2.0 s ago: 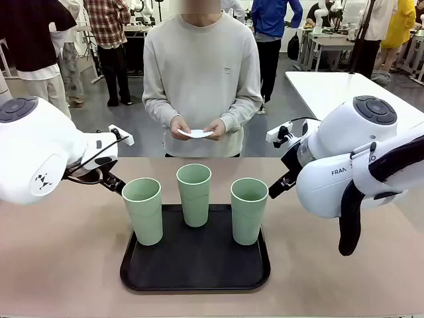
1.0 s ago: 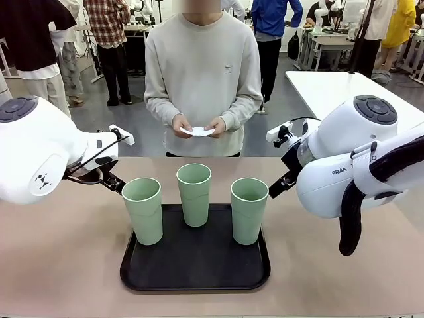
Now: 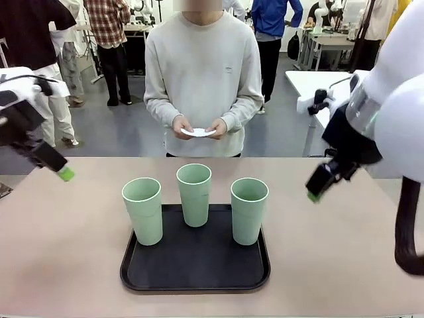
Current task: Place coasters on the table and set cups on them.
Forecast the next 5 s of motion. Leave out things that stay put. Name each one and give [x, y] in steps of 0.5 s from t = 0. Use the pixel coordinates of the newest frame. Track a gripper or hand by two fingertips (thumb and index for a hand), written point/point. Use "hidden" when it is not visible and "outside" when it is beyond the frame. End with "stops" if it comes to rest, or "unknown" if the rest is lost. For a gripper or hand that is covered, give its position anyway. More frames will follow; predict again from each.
white paper coaster: [197, 133] [197, 133] [197, 132] [197, 132] [198, 133] [199, 133] [200, 134] [192, 133] [199, 169] [202, 180] [202, 180]
stack of white paper coasters: [199, 133] [199, 132] [198, 132] [199, 131] [201, 132] [203, 133] [205, 134] [210, 129] [210, 122] [207, 125] [196, 130]
hand on the left: [193, 131]/[193, 136] [192, 131]/[193, 136] [192, 130]/[192, 135] [191, 130]/[192, 135] [190, 131]/[190, 136] [189, 132]/[188, 137] [189, 133]/[188, 137] [180, 132]/[185, 136] [188, 164]/[184, 168] [191, 158]/[186, 162] [189, 128]/[190, 133]
hand on the right: [206, 131]/[207, 136] [205, 130]/[207, 136] [205, 129]/[207, 135] [205, 129]/[206, 135] [207, 130]/[208, 135] [209, 130]/[210, 136] [211, 131]/[212, 136] [216, 127]/[213, 132] [216, 121]/[210, 125] [212, 124]/[208, 128] [201, 128]/[201, 133]
robot's left gripper: [67, 178]/[43, 166] [71, 178]/[47, 165] [53, 160]/[43, 163] outside outside outside stops
robot's right gripper: [345, 181]/[314, 201] [343, 175]/[312, 192] [376, 159]/[348, 152] outside outside outside outside stops

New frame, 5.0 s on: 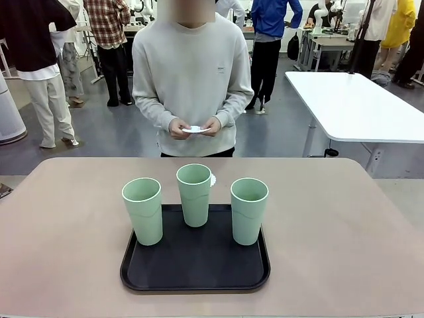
hand on the right: [201, 128]/[201, 133] [200, 129]/[200, 134] [201, 129]/[202, 135] [207, 130]/[207, 136] stops
robot's left gripper: outside outside outside outside outside [1, 171]/[16, 162] [61, 187]/[68, 170] [73, 192]/[77, 175] [75, 189]/[80, 173] [98, 185]/[113, 167] [85, 199]/[106, 178]

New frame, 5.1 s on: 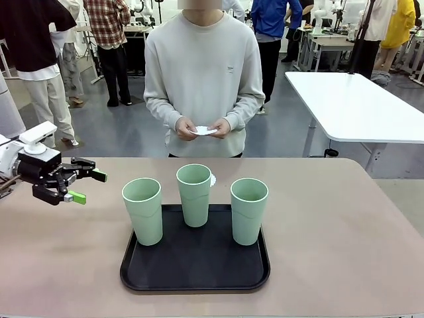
robot's left gripper: [87, 201]/[107, 180] [100, 208]/[116, 186] [100, 208]/[116, 186] [106, 216]/[123, 194] [114, 220]/[129, 196] [122, 221]/[138, 198] [124, 223]/[140, 200] [129, 224]/[145, 202] [138, 228]/[155, 206] [149, 236]/[164, 216] [150, 236]/[166, 216]

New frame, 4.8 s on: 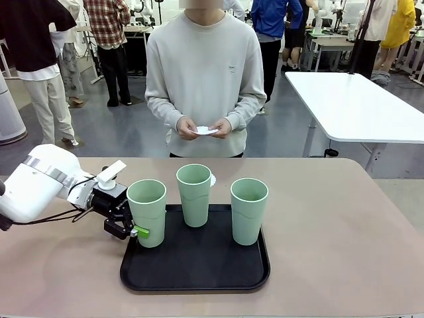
light green cup: [148, 213] [145, 207] [132, 149] [128, 133] [128, 131] [161, 117] [180, 116] [186, 121] [190, 125] [195, 130] [201, 134]
robot's left gripper: [161, 228]/[162, 226] [149, 231]/[164, 211] [140, 172]/[153, 151] [139, 156]/[152, 135] [141, 156]/[153, 135] [177, 138]/[183, 122] [187, 130]/[191, 118] [197, 139]/[200, 127] [195, 139]/[198, 128] [196, 144]/[201, 133] [209, 150]/[214, 138]

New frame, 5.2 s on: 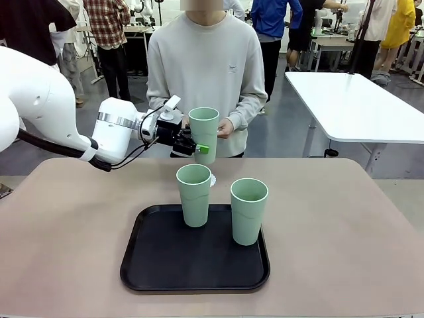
light green cup: [204, 135] [204, 136] [202, 141] [202, 150] [203, 155] [204, 158] stops
robot's left gripper: [211, 150]/[215, 139] [211, 150]/[215, 139] [209, 157]/[213, 145] [206, 165]/[211, 153] [209, 172]/[215, 159] [209, 172]/[215, 160] [209, 173]/[214, 161] [206, 175]/[213, 161] [206, 174]/[212, 161] [204, 176]/[211, 162] [200, 176]/[209, 163]

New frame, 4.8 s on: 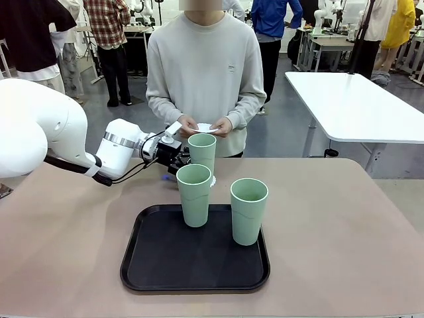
robot's left gripper: [202, 176]/[210, 163] [197, 176]/[206, 163] [195, 174]/[204, 161] [191, 169]/[199, 156] [169, 160]/[178, 146] [146, 150]/[152, 135] [125, 153]/[124, 139] [125, 146]/[124, 134] [125, 147]/[124, 134] [107, 148]/[101, 134] [69, 178]/[56, 169]

